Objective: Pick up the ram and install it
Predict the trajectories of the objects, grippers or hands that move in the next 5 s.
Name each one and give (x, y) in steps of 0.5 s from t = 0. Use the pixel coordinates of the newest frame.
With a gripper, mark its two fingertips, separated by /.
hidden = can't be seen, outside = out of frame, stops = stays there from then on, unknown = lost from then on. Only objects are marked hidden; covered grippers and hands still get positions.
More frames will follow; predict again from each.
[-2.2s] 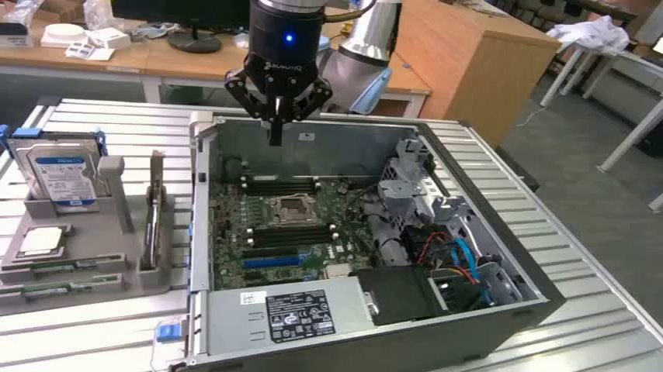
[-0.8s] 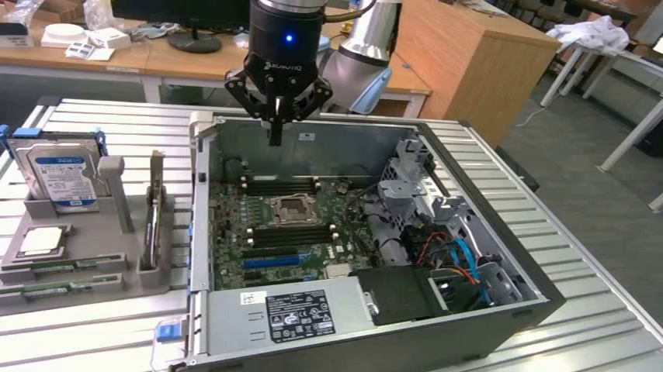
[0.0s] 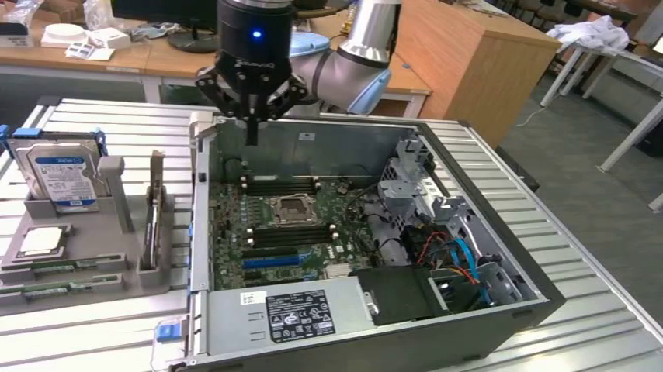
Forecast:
black two-finger gripper: (249, 145)/(255, 145) (230, 144)/(236, 144) (211, 144)/(218, 144) (192, 144)/(199, 144) (172, 145)/(179, 145) (151, 145)/(159, 145) (129, 145)/(138, 145) (108, 145)/(116, 145) (85, 146)/(93, 145) (61, 146)/(69, 145) (57, 146)/(65, 145)

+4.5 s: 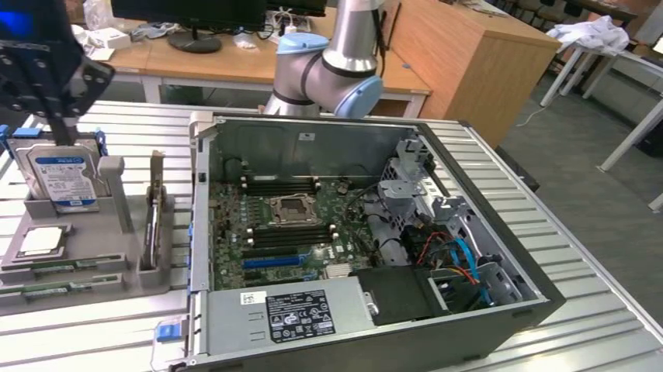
black two-finger gripper: (61, 146)/(69, 145) (57, 146)/(65, 145) (53, 146)/(61, 145) (48, 147)/(56, 146) (45, 147)/(54, 146) (45, 148)/(54, 147) (45, 150)/(55, 149) (47, 154)/(57, 153) (50, 159)/(60, 158) (52, 163)/(63, 161) (53, 169)/(67, 165)

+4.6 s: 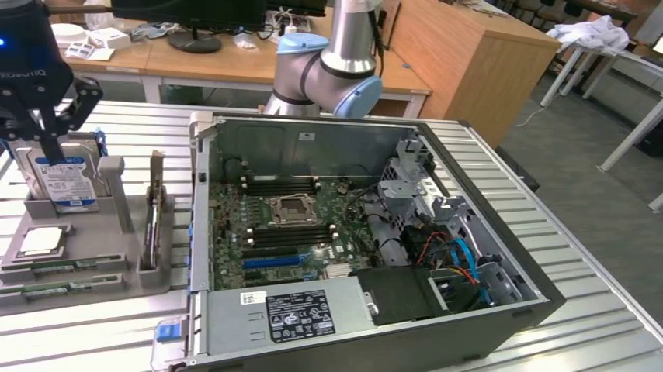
black two-finger gripper: (53, 164)/(63, 162) (53, 170)/(67, 165) (52, 176)/(72, 169) (52, 182)/(76, 172) (54, 186)/(77, 176) (56, 191)/(78, 179) (59, 195)/(80, 183) (62, 199)/(80, 186) (65, 202)/(81, 190) (67, 206)/(81, 193) (68, 210)/(80, 196)

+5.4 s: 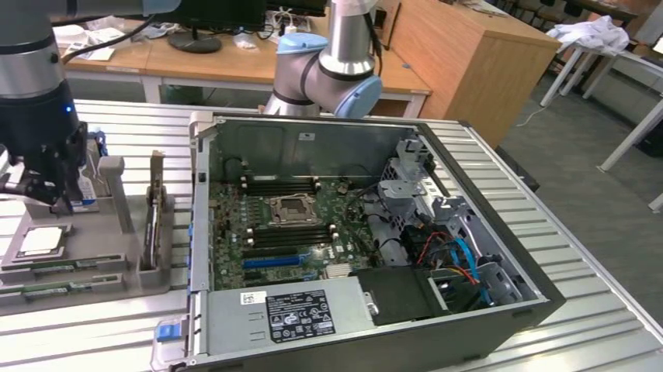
black two-finger gripper: (69, 214)/(80, 199) (68, 222)/(77, 207) (67, 229)/(74, 214) (62, 245)/(69, 228) (57, 258)/(64, 241) (53, 270)/(60, 252) (50, 279)/(58, 260) (51, 280)/(59, 261) (55, 280)/(63, 262) (61, 281)/(68, 262) (62, 285)/(69, 266)

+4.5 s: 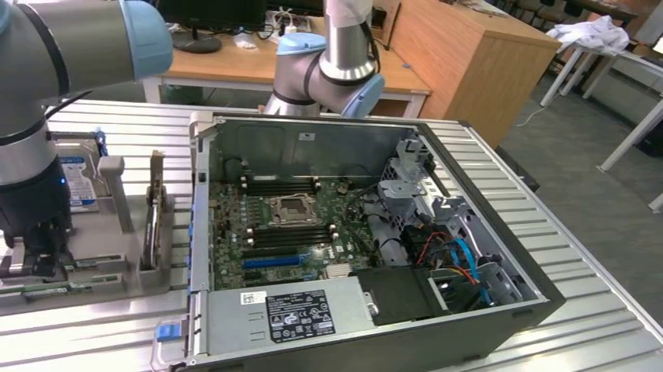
black two-finger gripper: (61, 281)/(68, 262) (62, 285)/(69, 266) (64, 288)/(71, 270) (65, 292)/(72, 274) (66, 295)/(73, 277) (67, 295)/(73, 277) (67, 295)/(73, 277) (67, 294)/(73, 278) (68, 292)/(72, 279) stops

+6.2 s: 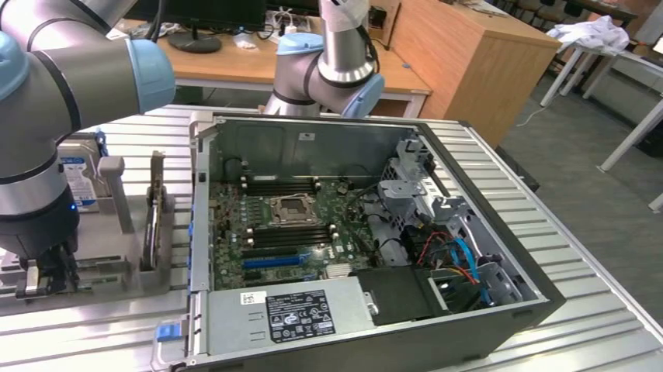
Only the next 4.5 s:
green RAM stick: (60, 287) (55, 280) (49, 272) (44, 263) (38, 251) (33, 239) (26, 224) (20, 209) (14, 195) (10, 186)
black two-finger gripper: (68, 288)/(70, 283) (64, 280)/(66, 275) (59, 272)/(61, 267) (54, 263)/(56, 258) (49, 251)/(51, 246) (43, 239)/(46, 234) (37, 224)/(39, 218) (30, 208)/(32, 203) (23, 194)/(25, 189) (20, 185)/(22, 180)

